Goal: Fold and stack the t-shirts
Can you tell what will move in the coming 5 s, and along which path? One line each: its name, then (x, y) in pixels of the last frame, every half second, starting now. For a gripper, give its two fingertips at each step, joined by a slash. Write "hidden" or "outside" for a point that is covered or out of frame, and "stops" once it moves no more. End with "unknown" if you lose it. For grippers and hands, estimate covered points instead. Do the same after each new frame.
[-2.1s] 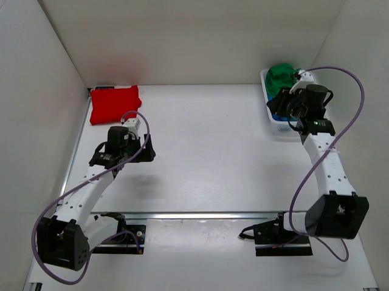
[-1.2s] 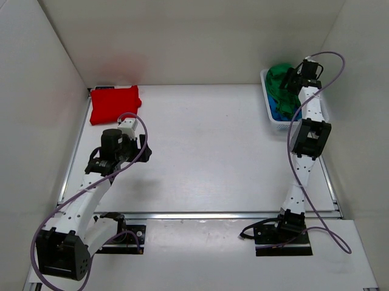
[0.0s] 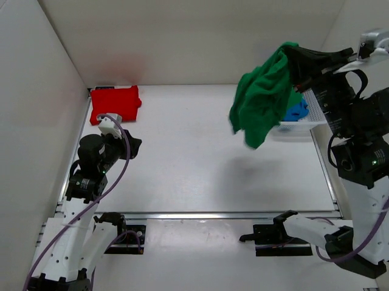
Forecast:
green t-shirt: (265, 97) (201, 147) (197, 151) (196, 152) (194, 150) (189, 149) (183, 147) (183, 137) stops
robot's left gripper: (133, 138)/(141, 139) (140, 141)/(147, 141) (168, 161)/(178, 163) (175, 182)/(187, 183) (180, 186)/(180, 186) (148, 138)/(148, 138) (132, 133)/(132, 133) (117, 125)/(131, 122) (118, 147)/(131, 145) (125, 153)/(134, 151) (129, 150)/(129, 150)
robot's right gripper: (278, 46)/(281, 45) (211, 98)/(215, 97) (223, 124)/(231, 123) (211, 149)/(217, 149) (212, 147)/(213, 147) (231, 138)/(232, 138) (257, 140)/(259, 140) (246, 107)/(254, 108) (236, 134)/(244, 134) (237, 141)/(244, 142) (237, 145)/(244, 145)

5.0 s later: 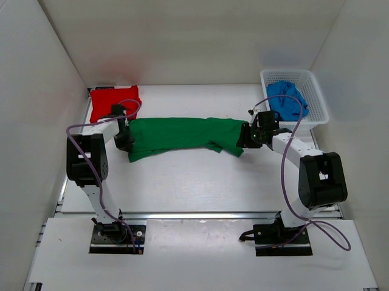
green t-shirt: (184, 135) (187, 134) (187, 134) (185, 134) (184, 135) (184, 135) (184, 135) (183, 135) (181, 136) (181, 127) (191, 147)
robot's left gripper: (129, 151)/(129, 150) (131, 132)/(132, 132) (132, 132)/(132, 132) (131, 140)/(133, 139) (125, 153)/(134, 150) (124, 155)/(132, 151) (122, 153)/(129, 150) (125, 151)/(125, 151) (120, 124)/(120, 124) (99, 90)/(99, 90) (80, 84)/(80, 84)
robot's right gripper: (237, 145)/(244, 145) (237, 150)/(242, 151) (238, 146)/(239, 147) (237, 147)/(238, 147) (236, 147)/(237, 147) (236, 150)/(237, 150) (235, 152)/(236, 152) (234, 152)/(236, 152) (241, 134)/(242, 134) (272, 111)/(273, 110) (298, 90)/(300, 89)

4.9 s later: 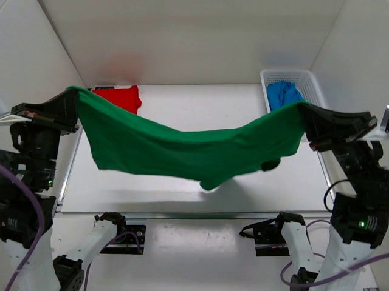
green t-shirt: (188, 144) (201, 159) (198, 148) (198, 147) (198, 147) (198, 147) (198, 147) (198, 147) (198, 147) (201, 150) (200, 146)
robot's left gripper: (75, 83)/(75, 83) (122, 104)/(122, 104) (120, 114)/(128, 109) (132, 170)/(141, 167) (131, 180)/(141, 178) (133, 190)/(144, 189) (140, 188)/(140, 188) (140, 187)/(140, 187) (134, 178)/(134, 178) (133, 175)/(133, 175) (136, 157)/(136, 157)
robot's right gripper: (300, 97)/(302, 96) (248, 80)/(249, 81) (228, 75)/(237, 77) (250, 131)/(260, 132) (253, 161)/(263, 163) (254, 159)/(264, 162) (254, 168)/(264, 171) (257, 174)/(260, 175) (257, 170)/(259, 170) (258, 173)/(259, 173) (253, 164)/(255, 165)

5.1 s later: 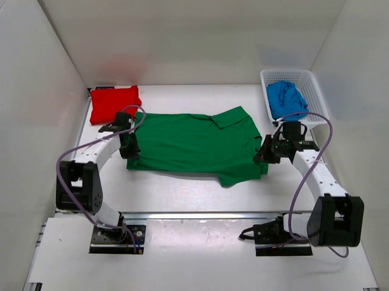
green t-shirt: (199, 144) (199, 142) (199, 141) (199, 141) (199, 140) (199, 142) (201, 149) (198, 161) stops
robot's left gripper: (137, 158)/(137, 158) (138, 152)/(138, 152) (133, 149)/(145, 145) (143, 152)/(143, 152) (148, 158)/(149, 158) (147, 154)/(148, 154) (149, 168)/(150, 168) (138, 171)/(140, 170) (130, 128)/(139, 125) (131, 135)/(139, 133) (135, 134)/(135, 134)
robot's right gripper: (254, 158)/(256, 159) (255, 145)/(256, 146) (254, 136)/(257, 138) (249, 140)/(251, 140) (240, 151)/(242, 152) (238, 155)/(239, 156) (238, 169)/(240, 169) (241, 179)/(243, 179) (239, 146)/(243, 147) (239, 143)/(242, 144) (236, 137)/(243, 138)

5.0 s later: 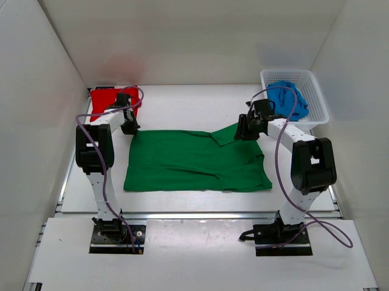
green t-shirt: (198, 161) (198, 161) (198, 161) (198, 161) (198, 159) (198, 162) (197, 166) (197, 169) stops
robot's left gripper: (135, 134)/(135, 134) (134, 133)/(139, 132) (134, 133)/(138, 131) (135, 132)/(135, 132) (135, 130)/(135, 130) (134, 134)/(134, 134) (131, 140)/(131, 140) (129, 151)/(129, 151) (128, 152)/(128, 152) (117, 151)/(127, 148) (137, 150)/(143, 149)
robot's right gripper: (235, 138)/(242, 139) (240, 123)/(249, 124) (241, 124)/(247, 125) (242, 126)/(243, 126) (243, 118)/(244, 118) (248, 128)/(249, 128) (250, 136)/(252, 136) (250, 151)/(251, 151) (251, 159)/(253, 159) (253, 160)/(256, 161) (248, 162)/(250, 162)

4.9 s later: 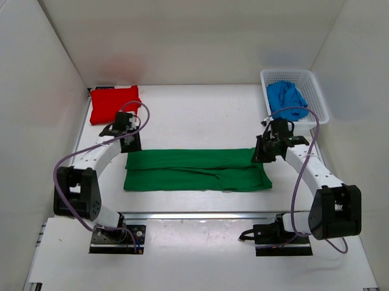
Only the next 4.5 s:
green t-shirt: (197, 170) (196, 168) (195, 159) (197, 157) (199, 153) (199, 153) (196, 155) (195, 152) (193, 153) (192, 153)
robot's left gripper: (132, 150)/(139, 149) (151, 159)/(155, 159) (168, 181)/(168, 181) (177, 151)/(177, 151) (174, 161)/(175, 161) (192, 139)/(192, 139) (193, 132)/(193, 132) (178, 134)/(178, 134) (183, 131)/(183, 131) (164, 154)/(169, 152)
robot's right gripper: (251, 161)/(253, 161) (240, 178)/(242, 178) (226, 126)/(228, 126) (224, 130)/(226, 130) (195, 176)/(196, 176) (173, 195)/(174, 195) (186, 197)/(187, 197) (209, 194)/(210, 193) (204, 198)/(205, 197) (206, 174)/(212, 172)

